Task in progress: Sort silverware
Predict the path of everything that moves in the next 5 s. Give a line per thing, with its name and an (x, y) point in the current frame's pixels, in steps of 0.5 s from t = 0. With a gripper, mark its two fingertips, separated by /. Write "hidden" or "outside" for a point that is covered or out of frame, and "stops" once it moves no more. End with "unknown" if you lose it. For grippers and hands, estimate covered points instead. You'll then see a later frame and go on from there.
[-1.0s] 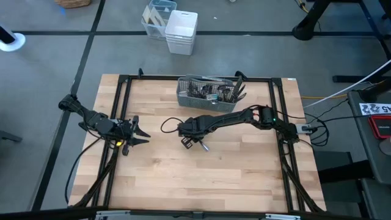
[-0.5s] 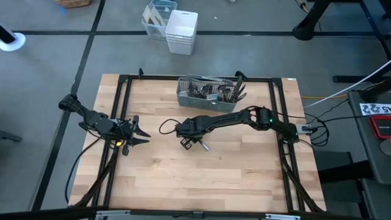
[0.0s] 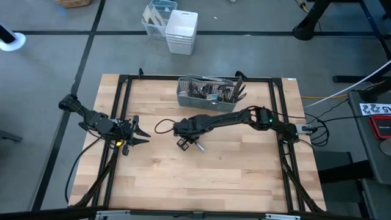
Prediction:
silver table knife: (192, 139) (186, 139) (197, 124) (212, 108) (225, 88) (230, 87) (232, 89) (235, 90) stops
robot's left gripper: (151, 137)/(149, 141) (151, 137)/(149, 141) (150, 136)/(149, 141) (150, 134)/(148, 139) (149, 133)/(148, 138) (150, 130)/(149, 134) (150, 129)/(149, 134) (150, 129)/(149, 133) (150, 129)/(149, 134) (150, 123)/(150, 128) (150, 119)/(151, 123)
robot's right gripper: (190, 138)/(191, 137) (182, 138)/(183, 137) (184, 125)/(185, 123) (205, 107)/(206, 105) (226, 90)/(227, 89) (230, 97)/(231, 95) (233, 90)/(234, 89) (231, 93)/(232, 92) (227, 99)/(228, 97) (226, 101)/(230, 96) (229, 102)/(233, 97)

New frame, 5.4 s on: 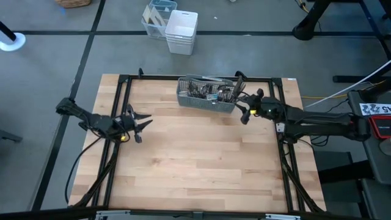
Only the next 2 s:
robot's left gripper: (152, 116)/(153, 120) (150, 108)/(152, 111) stops
robot's right gripper: (234, 104)/(238, 98) (253, 102)/(257, 95) (256, 110)/(258, 103) (247, 113)/(249, 106) (245, 115)/(247, 108)

